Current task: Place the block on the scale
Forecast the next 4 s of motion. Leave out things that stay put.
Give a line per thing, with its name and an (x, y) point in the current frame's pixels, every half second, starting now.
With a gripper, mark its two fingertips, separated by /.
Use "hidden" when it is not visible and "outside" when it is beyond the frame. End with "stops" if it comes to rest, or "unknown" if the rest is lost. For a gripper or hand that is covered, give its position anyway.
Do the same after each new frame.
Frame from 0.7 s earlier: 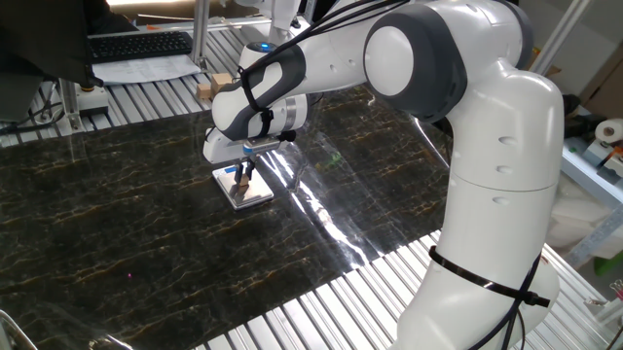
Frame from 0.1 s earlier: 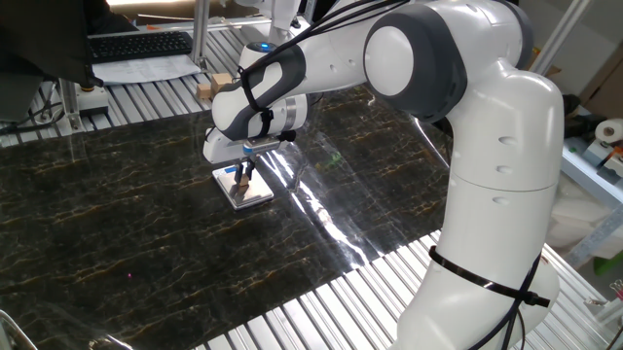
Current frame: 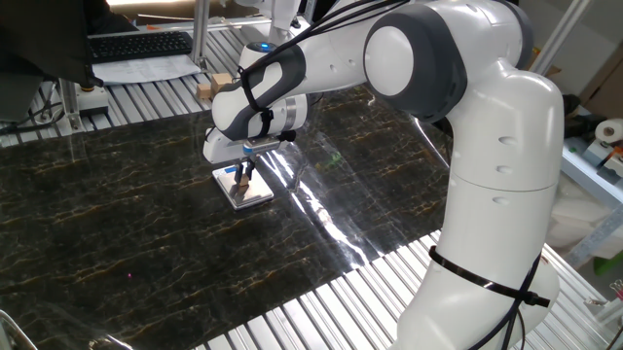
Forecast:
robot gripper: (237, 182)/(248, 179) (236, 182)/(250, 179) (231, 184)/(255, 178) (225, 185)/(260, 176) (225, 184)/(261, 175) (226, 181)/(264, 173) (229, 179)/(266, 170) (235, 174)/(270, 165) (246, 165)/(281, 156)

